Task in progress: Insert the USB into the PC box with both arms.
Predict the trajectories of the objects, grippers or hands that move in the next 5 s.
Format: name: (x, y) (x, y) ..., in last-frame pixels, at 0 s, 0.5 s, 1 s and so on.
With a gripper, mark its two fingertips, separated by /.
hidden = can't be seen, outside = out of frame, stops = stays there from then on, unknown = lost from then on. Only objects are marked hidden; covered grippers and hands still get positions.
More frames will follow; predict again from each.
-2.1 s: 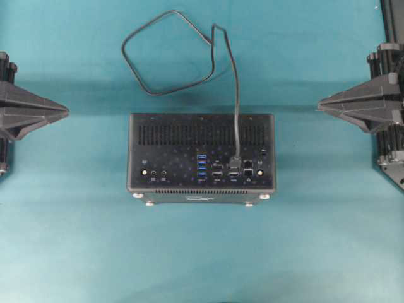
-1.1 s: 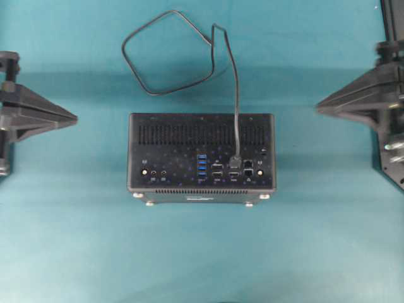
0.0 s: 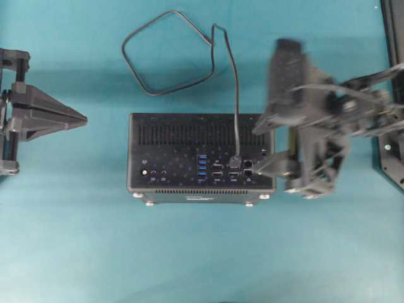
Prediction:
black USB cable plug: (235, 162) (235, 162) (235, 162) (235, 160) (234, 159) (233, 158) (213, 143) (205, 146) (202, 148) stops
robot's left gripper: (90, 120)/(90, 122) (82, 120)/(82, 123) (77, 120)/(77, 123) stops
robot's right gripper: (256, 174)/(258, 130) (240, 178)/(240, 136) (233, 179)/(233, 138) (233, 171)/(233, 146) (236, 167)/(236, 147) (233, 161)/(233, 154) (215, 146)/(215, 139) (208, 150)/(208, 143) (205, 152)/(205, 145) (206, 153)/(206, 146) (208, 154)/(207, 147)

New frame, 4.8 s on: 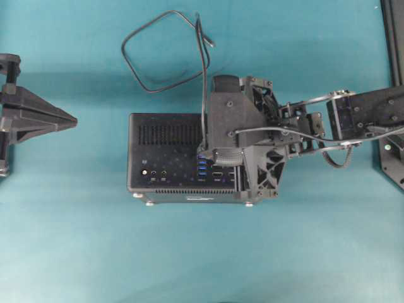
robot's right gripper: (209, 154)/(208, 147) (207, 154)/(207, 148) (207, 158)/(206, 151) (206, 160)/(206, 153) (205, 157)/(205, 150) (207, 160)/(207, 153) (206, 164)/(205, 145) (202, 169)/(200, 131) (200, 160)/(199, 130) (200, 152)/(200, 145) (200, 154)/(200, 147)

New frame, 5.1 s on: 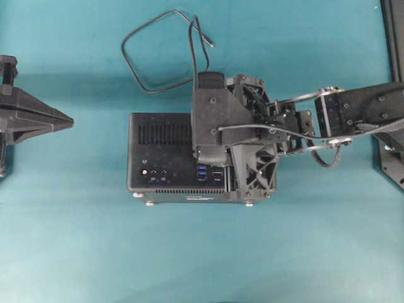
robot's right gripper: (200, 151)/(200, 144) (202, 160)/(201, 153) (204, 153)/(204, 146) (206, 156)/(206, 149) (205, 159)/(205, 153) (204, 155)/(204, 149) (205, 158)/(205, 152) (205, 160)/(205, 154) (206, 156)/(206, 150) (208, 160)/(208, 154) (205, 161)/(205, 155)

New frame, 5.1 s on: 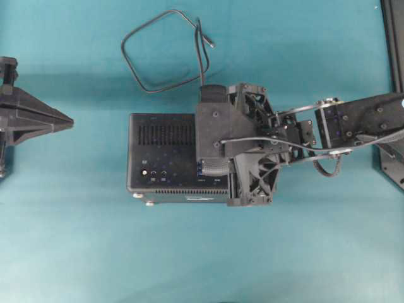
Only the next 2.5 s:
robot's left gripper: (74, 121)/(74, 124) (74, 121)/(74, 124) (74, 121)/(74, 124) (69, 125)/(69, 128) (69, 129)/(68, 132) (68, 128)/(67, 131)
robot's right gripper: (205, 162)/(204, 155) (205, 177)/(203, 139) (222, 162)/(222, 123) (233, 159)/(232, 120) (235, 154)/(235, 114) (259, 149)/(258, 108)

